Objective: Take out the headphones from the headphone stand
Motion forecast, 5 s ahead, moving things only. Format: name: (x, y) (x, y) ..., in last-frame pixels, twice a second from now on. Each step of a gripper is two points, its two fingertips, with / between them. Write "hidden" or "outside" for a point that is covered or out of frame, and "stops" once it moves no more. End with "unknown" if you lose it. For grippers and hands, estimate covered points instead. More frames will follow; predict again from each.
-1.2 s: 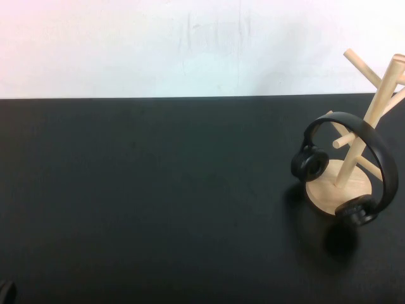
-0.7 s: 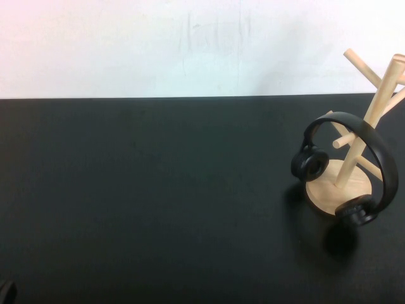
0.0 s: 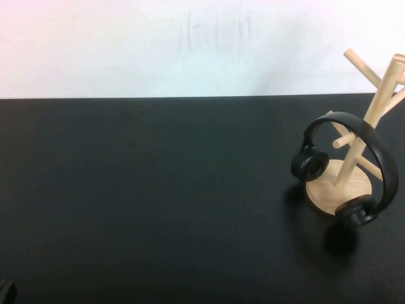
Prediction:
black headphones: (346, 168) (346, 168) (346, 168) (346, 168) (346, 168) (345, 168) (345, 166) (344, 165) (336, 169) (319, 182) (302, 178)
right gripper: outside outside outside outside (332, 172)/(367, 141) (330, 164)/(363, 133) (331, 159)/(361, 131) (334, 153)/(357, 130) (341, 141)/(348, 135) (340, 144)/(346, 138) (341, 140)/(348, 134)

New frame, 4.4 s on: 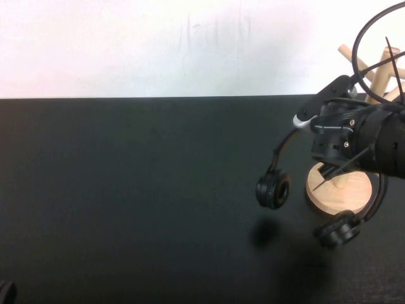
black headphones: (323, 183) (306, 179) (273, 174) (201, 168) (220, 187) (220, 215) stops
right gripper: (339, 145)/(346, 139) (341, 141)/(348, 134) (325, 134)/(332, 127) (259, 124)/(266, 118) (264, 154)/(271, 148) (251, 187)/(259, 180) (219, 170)/(259, 149) (227, 169)/(261, 150) outside outside outside

